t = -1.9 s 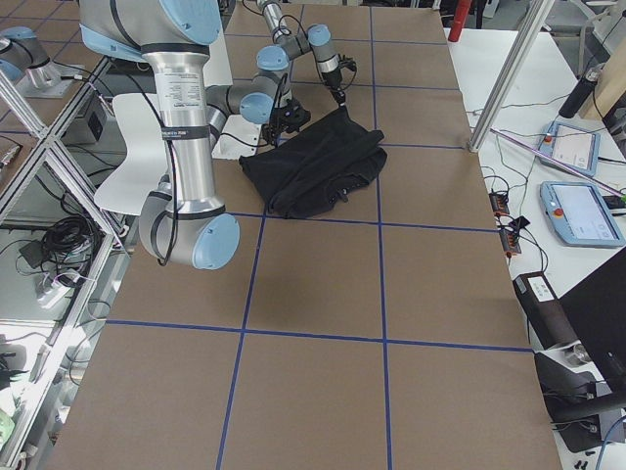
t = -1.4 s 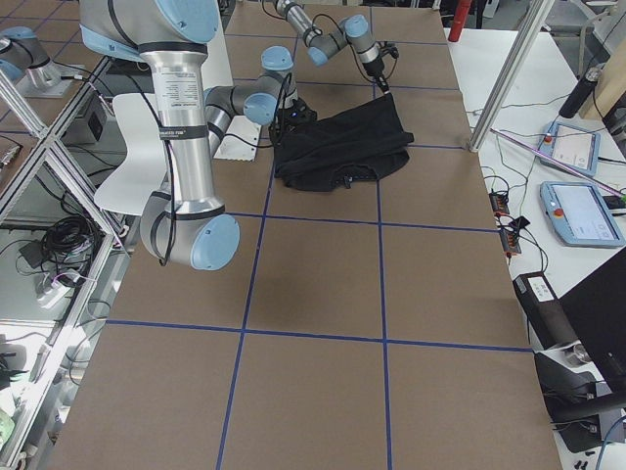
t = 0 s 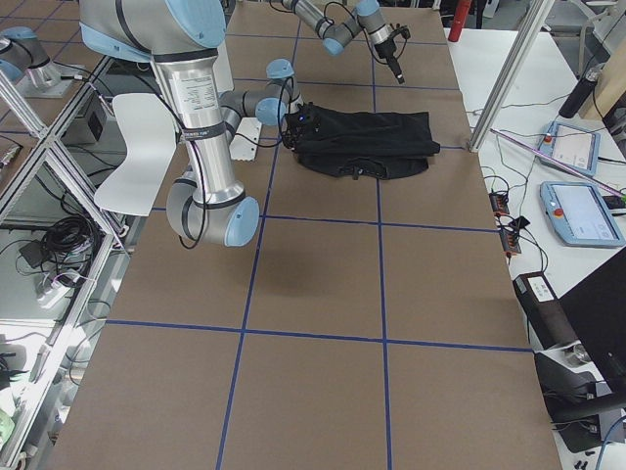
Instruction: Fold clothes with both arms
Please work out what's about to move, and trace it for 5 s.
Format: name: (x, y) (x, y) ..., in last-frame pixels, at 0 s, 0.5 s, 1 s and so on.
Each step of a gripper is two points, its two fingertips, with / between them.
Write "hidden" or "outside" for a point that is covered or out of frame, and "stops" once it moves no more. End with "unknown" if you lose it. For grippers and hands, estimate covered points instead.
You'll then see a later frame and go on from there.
robot's right gripper: (315, 138)/(297, 151) (309, 140)/(291, 153) (314, 141)/(296, 154) (315, 144)/(297, 157) (312, 150)/(301, 157) (308, 153)/(308, 153) (310, 148)/(310, 148) (309, 151)/(309, 151) (309, 156)/(304, 158) (313, 153)/(300, 161) (312, 153)/(297, 163)

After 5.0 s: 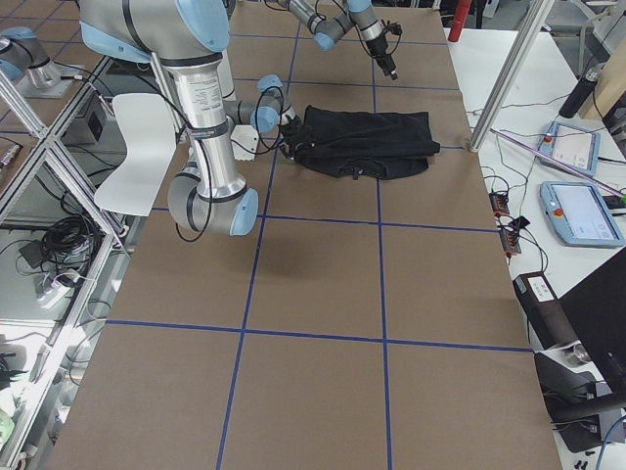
black T-shirt: (364, 143) (364, 143) (365, 143) (364, 143) (363, 144) (361, 145) (358, 144) (355, 143) stops
robot's left gripper: (387, 76)/(394, 80) (387, 76)/(394, 80) (387, 76)/(394, 80) (384, 77)/(390, 80) (344, 90)/(351, 92) (306, 109)/(312, 111) (303, 113)/(306, 115) (300, 112)/(300, 112) (288, 94)/(288, 95) (304, 77)/(304, 77) (342, 84)/(343, 84)
robot's right gripper: (312, 153)/(297, 163) (313, 153)/(300, 162) (309, 157)/(305, 160) (307, 154)/(307, 154) (303, 152)/(303, 152) (302, 153)/(302, 153) (302, 153)/(302, 153) (301, 152)/(301, 152) (284, 147)/(284, 147) (300, 136)/(300, 136) (344, 138)/(344, 138)

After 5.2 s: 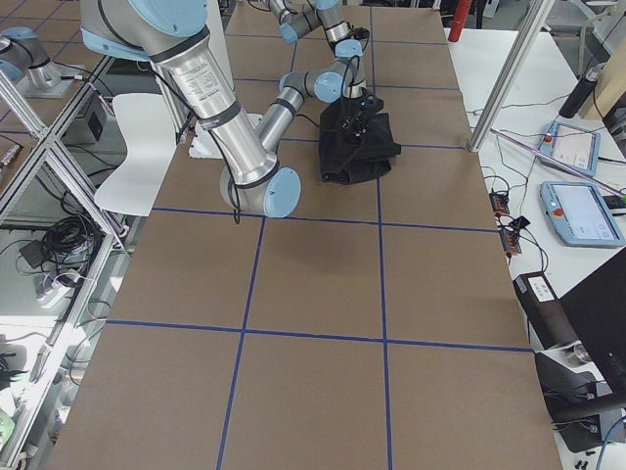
black T-shirt: (356, 140) (363, 141) (370, 142) stops
robot's left gripper: (357, 88)/(358, 88) (380, 95)/(380, 95) (400, 101)/(404, 102) (407, 91)/(417, 94) (396, 70)/(399, 76) (384, 30)/(378, 39) outside/(373, 1) outside outside outside outside
robot's right gripper: (363, 141)/(363, 141) (388, 148)/(388, 148) (413, 149)/(408, 153) (427, 133)/(412, 145) (417, 144)/(403, 159) (395, 179)/(387, 199) (371, 224)/(367, 249) (349, 245)/(349, 276) stops

